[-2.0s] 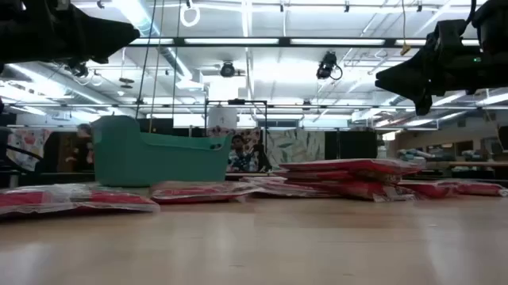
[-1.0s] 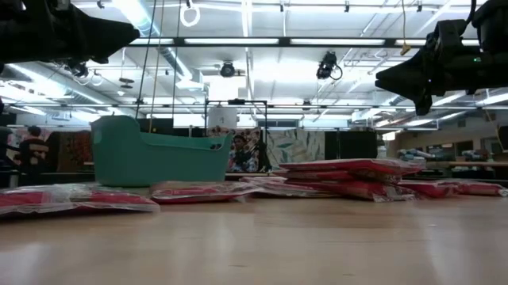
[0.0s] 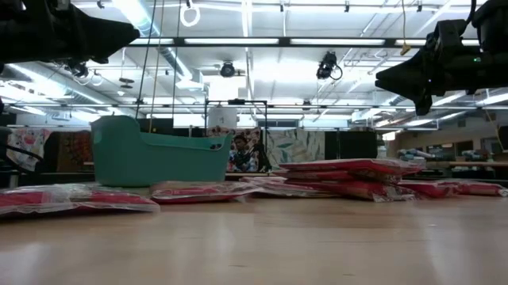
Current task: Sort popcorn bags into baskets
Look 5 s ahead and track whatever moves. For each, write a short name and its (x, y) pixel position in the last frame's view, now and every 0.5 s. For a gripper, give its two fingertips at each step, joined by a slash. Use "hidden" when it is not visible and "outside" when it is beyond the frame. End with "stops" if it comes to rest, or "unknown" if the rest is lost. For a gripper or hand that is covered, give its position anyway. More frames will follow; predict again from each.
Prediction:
robot's left gripper: (139, 33)/(135, 28) (139, 33)/(135, 28) (139, 33)/(135, 28) (139, 33)/(133, 22) (139, 31)/(133, 18) (145, 50)/(137, 38) (142, 78)/(131, 65) (162, 98)/(146, 89) (226, 124)/(221, 127) (283, 139)/(280, 151) (315, 157)/(308, 177)

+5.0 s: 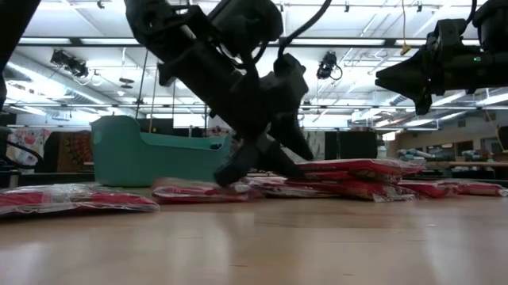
red popcorn bag: (351, 166) (353, 166) (359, 160) (310, 122) (273, 97) (254, 88) (219, 74) (197, 93) (175, 120) hidden hidden
red popcorn bag: (335, 175) (336, 175) (341, 173) (294, 138) (260, 117) (244, 108) (209, 113) (200, 185) stops
robot's left gripper: (315, 157)/(308, 177) (317, 156)/(311, 175) (314, 166)/(314, 168) (277, 111)/(277, 112) (250, 89)/(250, 89) (235, 85)/(235, 85) (207, 61)/(208, 61) (187, 76)/(187, 76) (159, 128)/(159, 128) (148, 145)/(155, 151) (200, 125)/(211, 127)

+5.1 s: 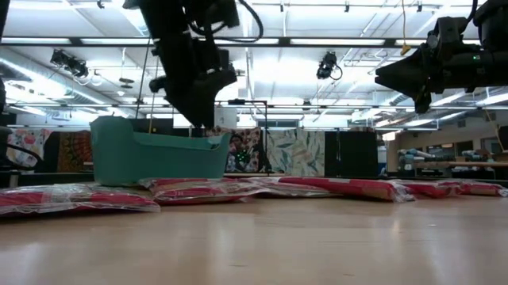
red popcorn bag: (200, 185) (200, 185) (198, 186) (195, 186) (189, 166) (192, 151) (192, 116) (180, 105) (148, 131) (159, 150) hidden
robot's left gripper: (201, 129)/(213, 132) (212, 161)/(225, 168) (208, 179)/(220, 189) (203, 188)/(208, 194) (216, 154)/(216, 154) (213, 121)/(213, 121) (206, 87)/(206, 87) (196, 78)/(196, 78) (162, 114)/(162, 114) (168, 133)/(171, 138) (225, 118)/(232, 122)

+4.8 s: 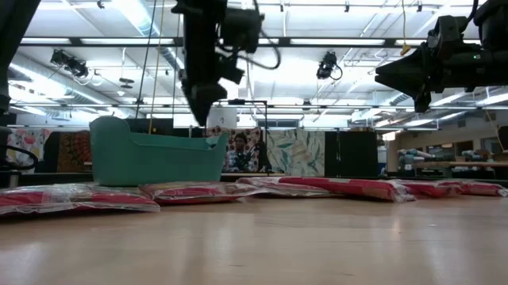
red popcorn bag: (279, 181) (279, 181) (279, 181) (279, 181) (278, 165) (276, 145) (274, 125) (238, 132) (202, 139) (167, 146) hidden
robot's left gripper: (200, 121)/(204, 127) (255, 135)/(263, 138) (297, 163)/(306, 167) (291, 176)/(305, 187) (283, 184)/(286, 188) (290, 159)/(290, 159) (286, 106)/(286, 106) (241, 66)/(241, 66) (191, 92)/(191, 92) (176, 142)/(176, 142) (174, 150)/(176, 157)

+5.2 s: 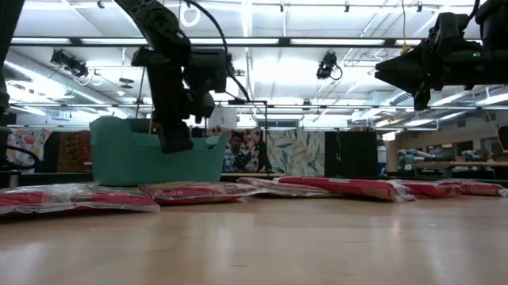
red popcorn bag: (70, 199) (70, 199) (70, 199) (70, 199) (70, 199) (70, 199) (70, 199) (79, 185) (91, 167) (126, 115) (162, 108)
robot's left gripper: (177, 140)/(179, 150) (194, 124)/(198, 131) (202, 123)/(203, 130) (186, 129)/(182, 130) (123, 133)/(99, 130) (54, 147)/(11, 150) (33, 183)/outside (42, 201)/outside (35, 186)/(34, 187) (116, 54)/(116, 54) (165, 81)/(165, 81)

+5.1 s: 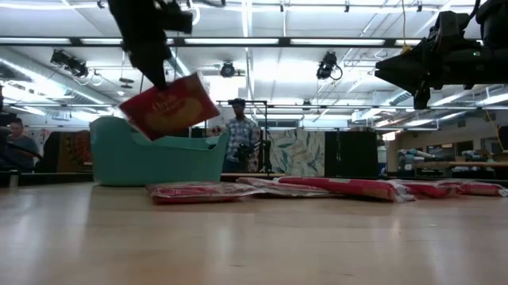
red popcorn bag: (169, 107) (164, 135) hidden hidden hidden hidden hidden hidden hidden hidden hidden
red popcorn bag: (202, 192) (202, 192) (202, 192) (202, 192) (202, 192) (206, 192) (213, 189) (223, 154) (196, 109) (159, 120) (152, 147)
robot's left gripper: (166, 90)/(166, 90) (161, 123)/(161, 123) (166, 138)/(169, 140) (185, 139)/(181, 141) (182, 166)/(165, 174) (179, 181)/(145, 199) (173, 195)/(163, 201) (179, 173)/(178, 173) (184, 84)/(184, 84) (142, 116)/(142, 116) (146, 136)/(148, 138)

